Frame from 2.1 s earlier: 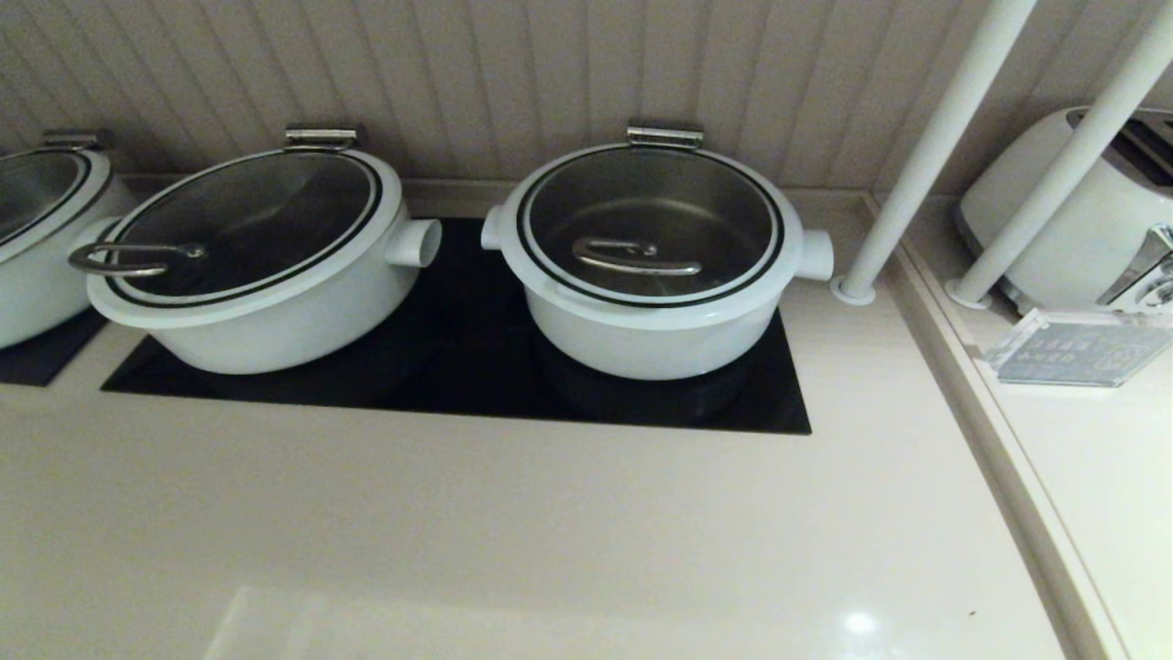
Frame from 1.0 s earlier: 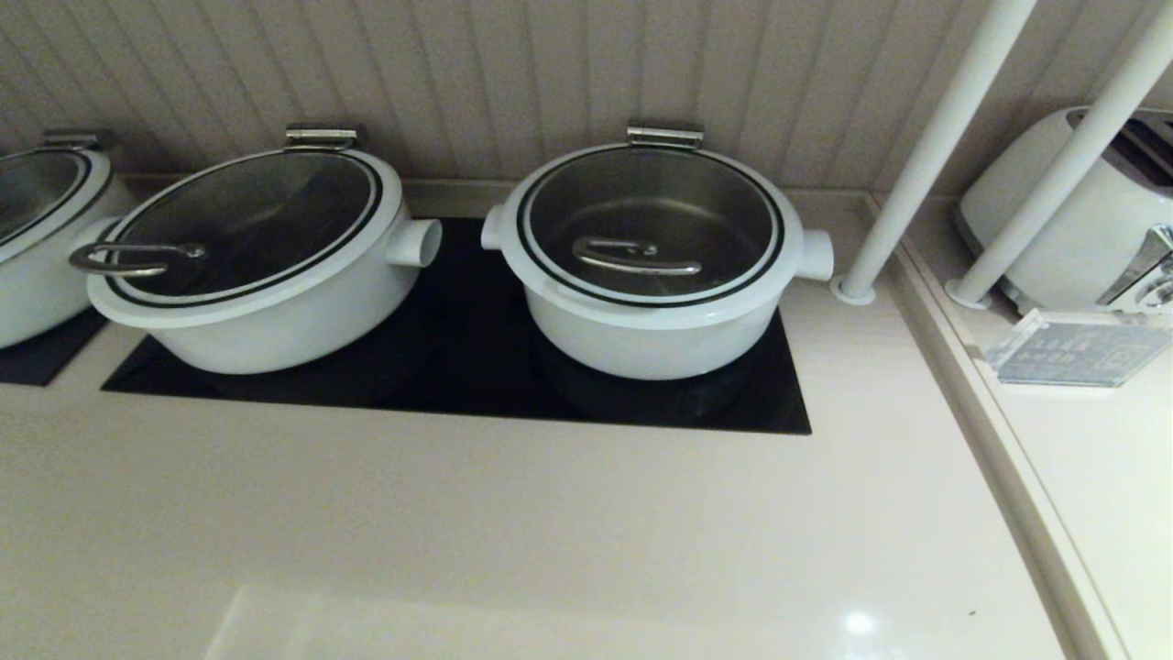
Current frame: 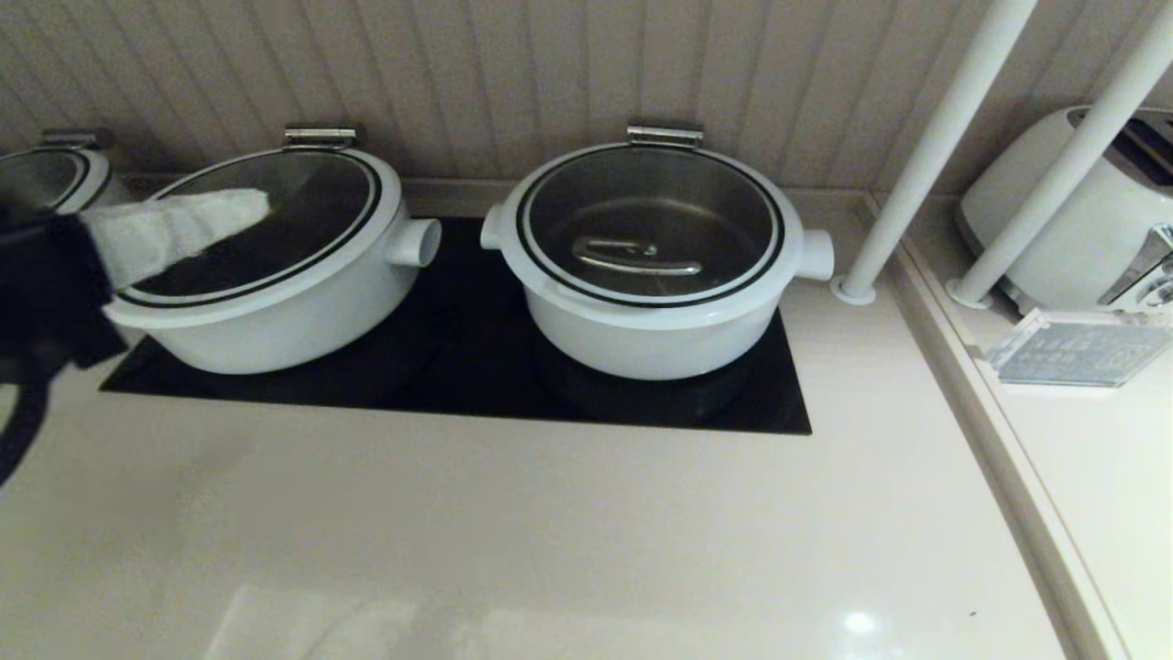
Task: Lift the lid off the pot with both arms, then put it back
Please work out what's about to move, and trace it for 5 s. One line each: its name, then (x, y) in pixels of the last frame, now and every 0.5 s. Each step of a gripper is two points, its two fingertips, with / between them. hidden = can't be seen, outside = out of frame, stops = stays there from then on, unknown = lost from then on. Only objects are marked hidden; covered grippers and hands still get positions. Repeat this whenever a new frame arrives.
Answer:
robot's left gripper: (260, 193)/(262, 194) (488, 222)/(490, 222) (563, 262)/(565, 262) (589, 261)/(592, 261) (600, 276)/(602, 277) (605, 252)/(608, 253) (626, 245)/(628, 246) (630, 226)/(633, 226) (630, 224)/(633, 224) (631, 198)/(634, 198) (643, 196)/(645, 197)
robot's right gripper: outside outside outside outside outside outside outside outside (1071, 356)/(1074, 353) (785, 279)/(787, 277) (729, 323)/(731, 320)

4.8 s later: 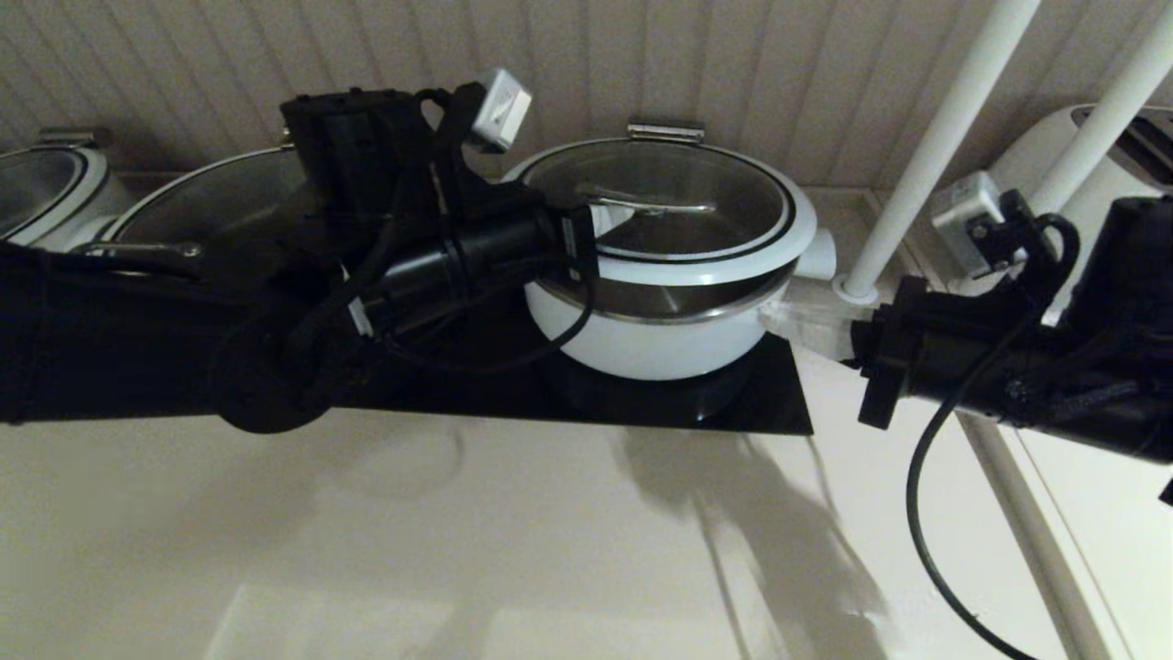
glass pot lid with white rim: (654, 209) (654, 209) (654, 208) (654, 202) (652, 201) (651, 200) (650, 198) (649, 190) (649, 188) stops
robot's left gripper: (637, 196)/(640, 196) (646, 197)/(649, 198) (646, 198)/(649, 198) (642, 196)/(644, 197) (630, 210)/(633, 211) (604, 199)/(607, 199) (538, 275)/(540, 276) (499, 362)/(502, 364) (533, 347)/(535, 348) (557, 296)/(560, 297) (570, 275)/(573, 276)
robot's right gripper: (740, 310)/(742, 307) (718, 309)/(720, 307) (704, 279)/(707, 277) (697, 235)/(700, 234) (696, 230)/(699, 229) (696, 230)/(699, 229) (694, 226)/(697, 225) (694, 214)/(696, 213) (694, 211)/(696, 210) (697, 202)/(699, 200) (695, 196)/(698, 195)

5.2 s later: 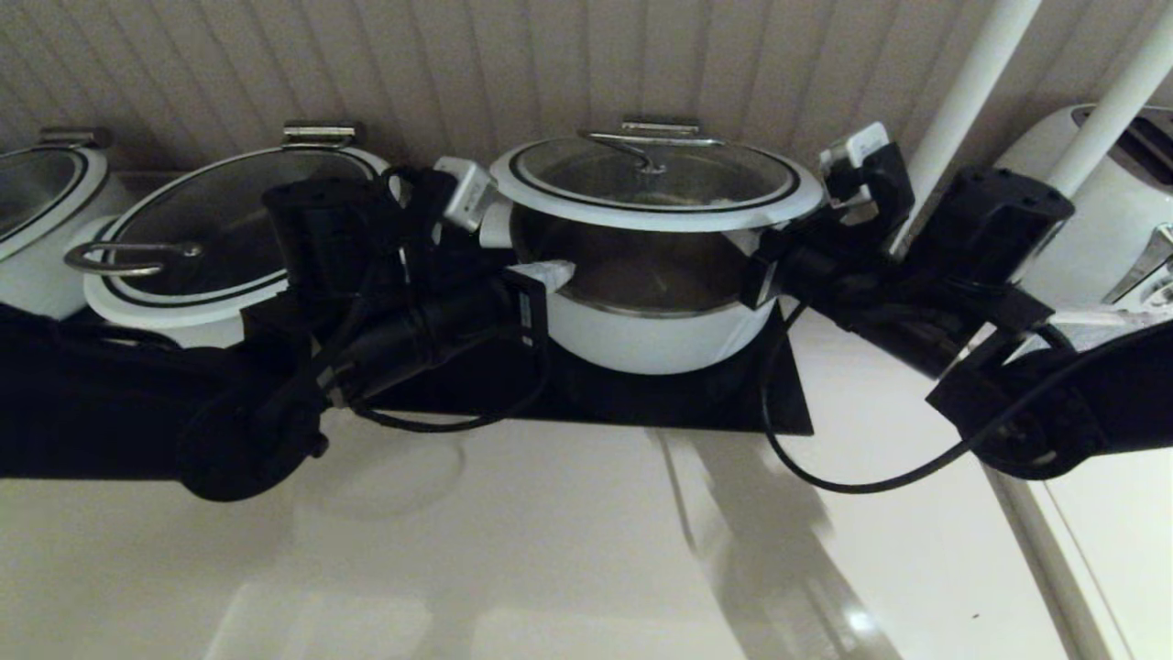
robot's left gripper: (575, 263)/(578, 264) (582, 238)/(584, 239) (583, 237)/(585, 237) (584, 226)/(586, 226) stops
robot's right gripper: (696, 203)/(699, 201) (734, 272)/(737, 270) (854, 369)/(857, 367) (1144, 559)/(1147, 554) outside/(1159, 658) outside outside outside outside outside outside

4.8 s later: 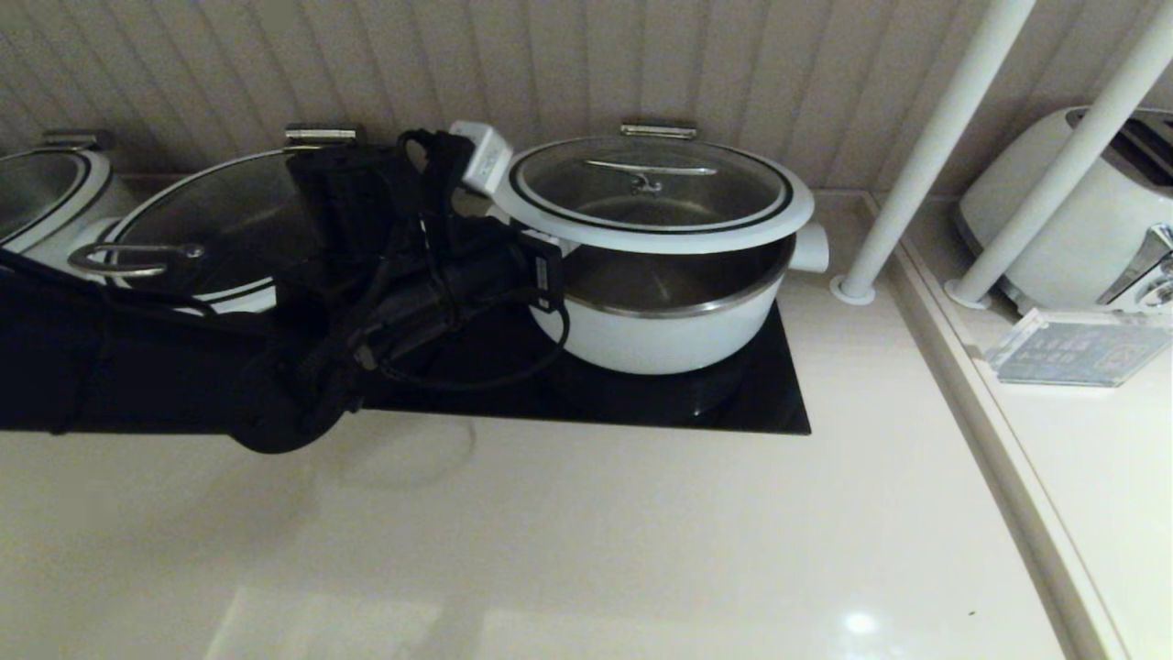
glass pot lid with white rim: (653, 191) (653, 186) (653, 176) (656, 156) (660, 136) (663, 120) (665, 98) (667, 71) (669, 42) (671, 21) (671, 20)
robot's left gripper: (588, 225)/(590, 226) (586, 218)/(589, 219) (585, 192)/(587, 193) (585, 158)/(588, 159) (589, 126)/(591, 126) (592, 98)/(595, 99) (595, 66)/(598, 67) (597, 31)/(600, 32) outside outside outside

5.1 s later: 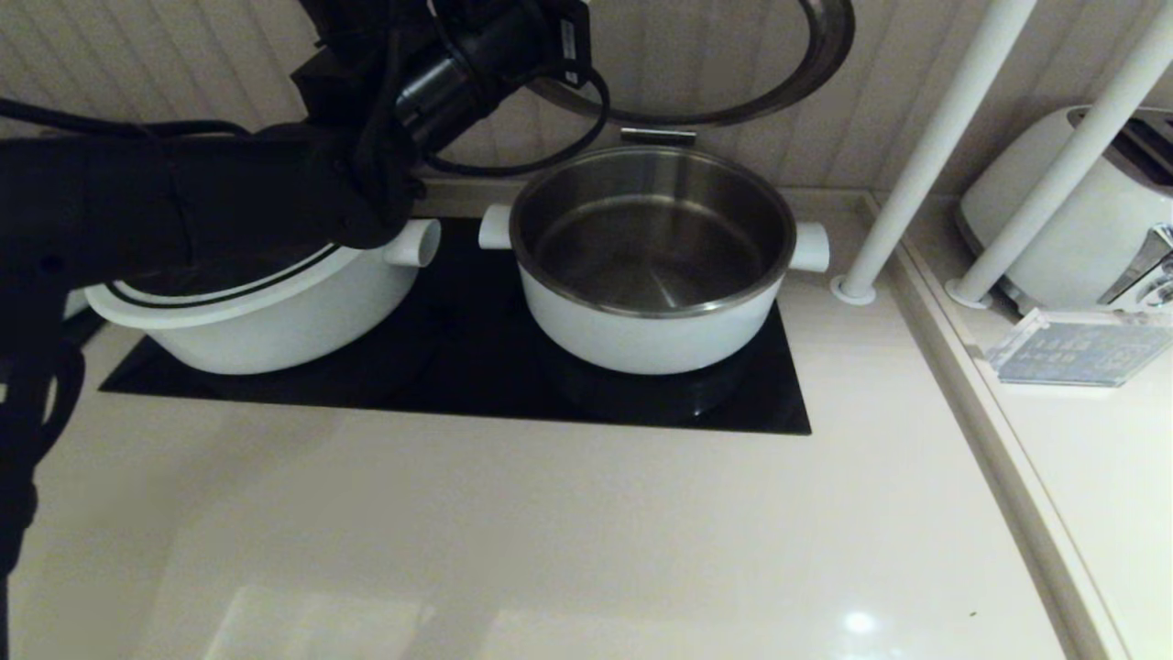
robot's left gripper: outside outside outside (555, 25)/(559, 26) (467, 53)/(470, 55) outside outside outside outside outside outside

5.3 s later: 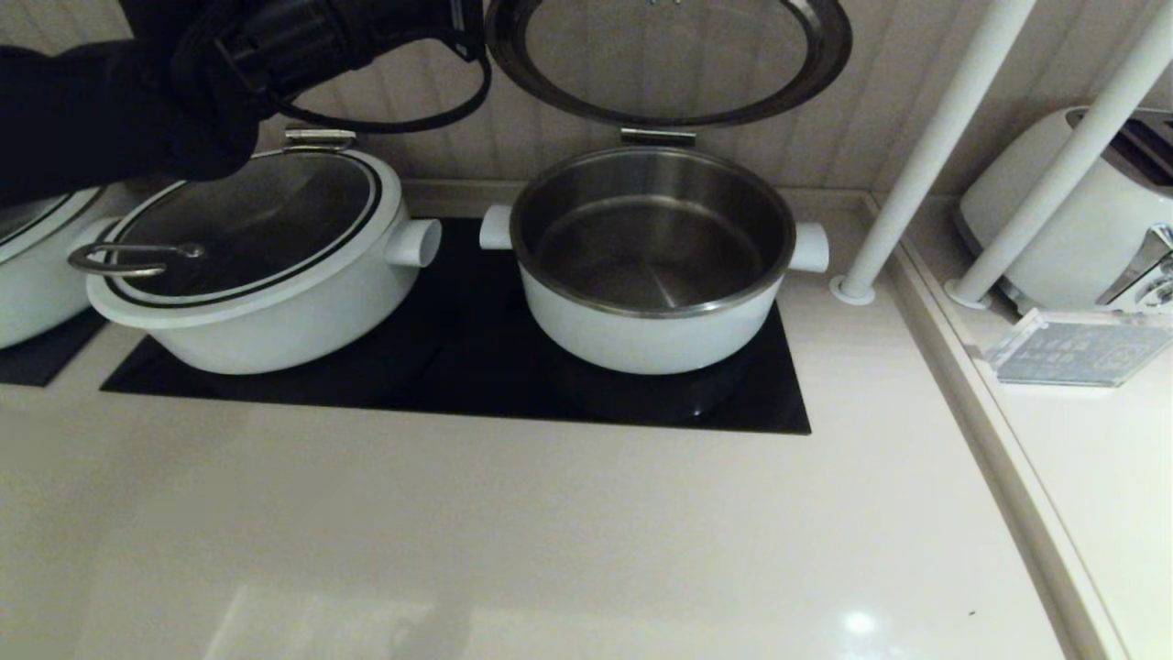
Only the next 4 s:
glass pot lid with white rim: (669, 35) (669, 35) (668, 50) (667, 70) (665, 86) (664, 102) (662, 122) (660, 138) (658, 157)
robot's left gripper: outside outside outside outside (530, 11)/(533, 14) (532, 47)/(535, 49) (531, 75)/(534, 77) (533, 98)/(536, 100) (536, 128)/(539, 130)

